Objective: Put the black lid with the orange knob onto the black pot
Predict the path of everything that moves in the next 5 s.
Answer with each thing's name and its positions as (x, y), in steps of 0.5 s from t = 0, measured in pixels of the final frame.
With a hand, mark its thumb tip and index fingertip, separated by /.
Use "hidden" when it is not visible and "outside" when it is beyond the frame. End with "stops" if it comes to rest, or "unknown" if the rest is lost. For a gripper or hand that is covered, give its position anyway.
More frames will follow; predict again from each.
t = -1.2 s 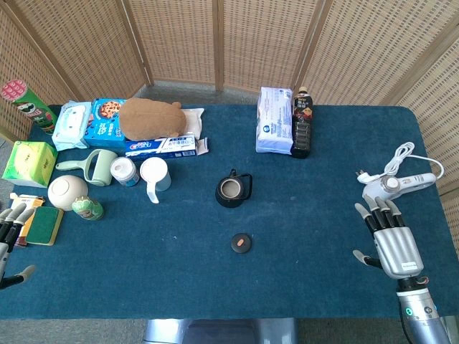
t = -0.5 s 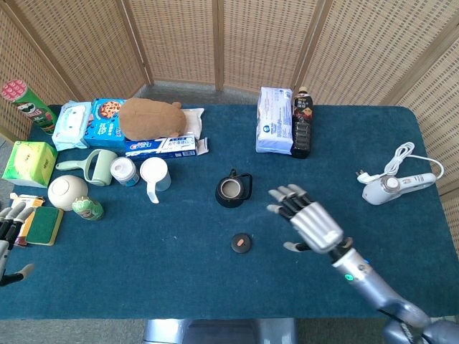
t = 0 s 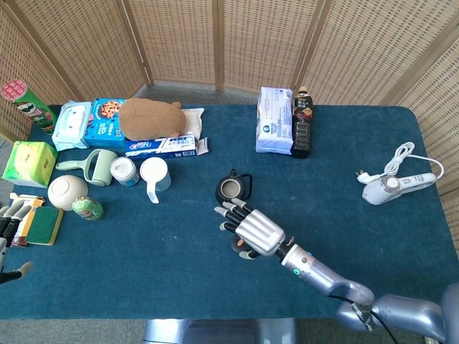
black lid with orange knob: (241, 243) (241, 243) (241, 243) (241, 243) (241, 243) (242, 244) (240, 246) (240, 234) (240, 213) (234, 194) (229, 185)
right robot hand: (240, 254)/(221, 229) (242, 252)/(223, 230) (246, 251)/(227, 231) (249, 252)/(230, 232) (249, 252)/(231, 233) (250, 252)/(233, 234) (249, 253)/(233, 235) (247, 243)/(234, 222) (246, 222)/(239, 198) (240, 204)/(234, 180) (232, 196)/(228, 173)

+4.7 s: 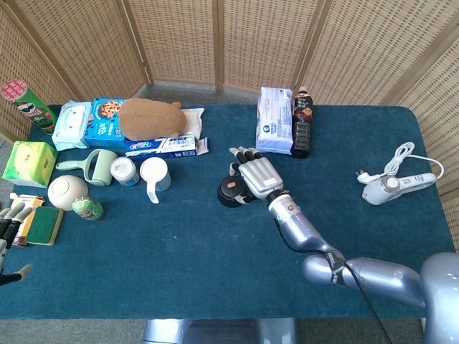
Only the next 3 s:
right robot hand: (237, 198)/(232, 173) (229, 196)/(226, 173) (232, 196)/(230, 173) (234, 197)/(232, 176) (234, 196)/(230, 171) (238, 198)/(231, 166) (259, 199)/(247, 153)

